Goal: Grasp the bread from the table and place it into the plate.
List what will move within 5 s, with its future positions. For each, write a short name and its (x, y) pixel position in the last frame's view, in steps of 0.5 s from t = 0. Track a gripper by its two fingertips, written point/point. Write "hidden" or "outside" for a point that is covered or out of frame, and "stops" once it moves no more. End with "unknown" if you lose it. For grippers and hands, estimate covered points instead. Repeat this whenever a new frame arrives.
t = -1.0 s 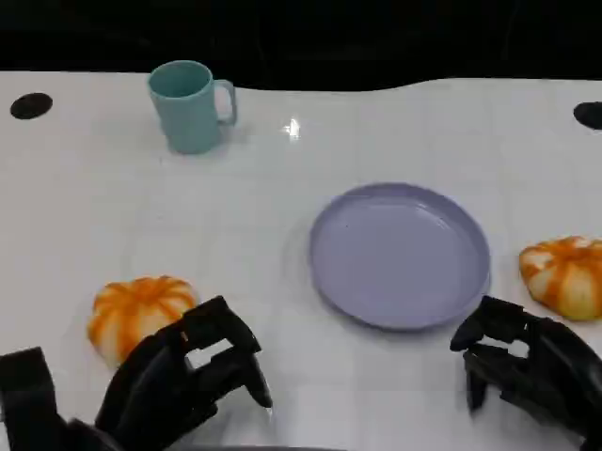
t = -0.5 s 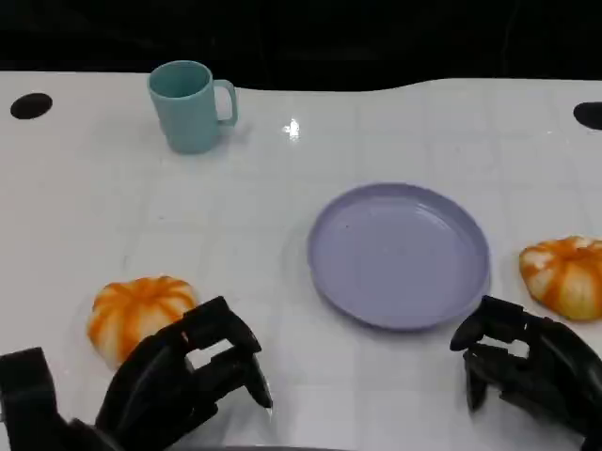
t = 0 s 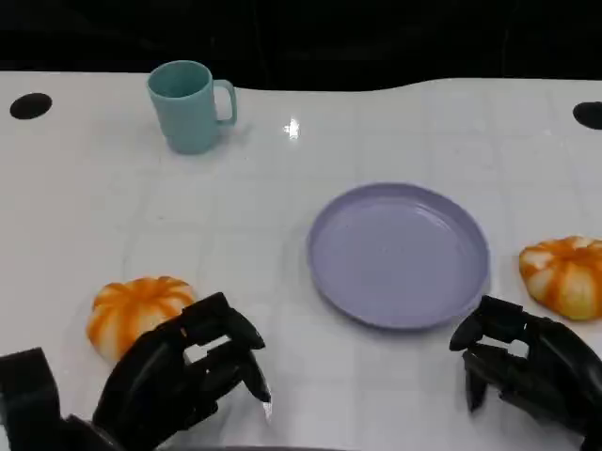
orange striped bread roll: (143, 320) (143, 320) (143, 320) (143, 320) (143, 320) (143, 320) (147, 314) (168, 287) (188, 261) (217, 236) (278, 221)
left black gripper: (253, 358)/(263, 346) (251, 378)/(277, 305) (210, 379)/(245, 290) (169, 380)/(213, 276) (148, 378)/(192, 277) (146, 365)/(185, 281) (150, 353)/(189, 284) (172, 327)/(206, 264) (194, 301)/(223, 245) (224, 277)/(248, 227) (283, 264)/(308, 213)

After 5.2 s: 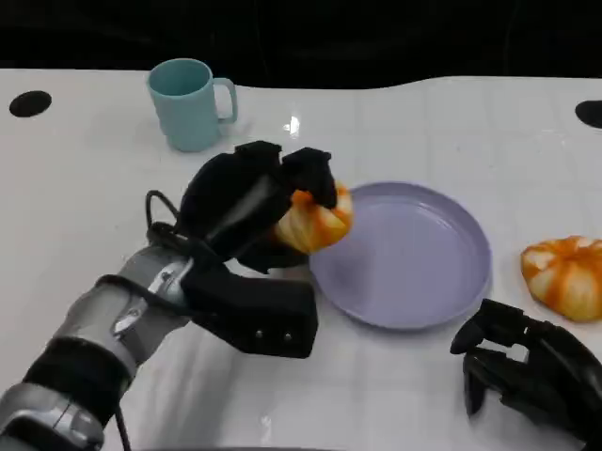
orange striped bread roll: (303, 214) (345, 214) (364, 223) (384, 232) (382, 246) (376, 259) stops
left black gripper: (307, 258)/(332, 208) (345, 256)/(375, 207) (361, 262)/(397, 215) (378, 268)/(418, 223) (371, 276)/(422, 206) (362, 279)/(422, 184) (362, 279)/(414, 187) (363, 285)/(397, 229) (363, 291)/(380, 270) (330, 324)/(333, 315) (284, 352)/(285, 350)
right black gripper: (467, 359)/(452, 352) (465, 361)/(451, 354) (463, 364)/(448, 357) (460, 367)/(446, 360) (459, 368)/(445, 361) (459, 368)/(445, 362) stops

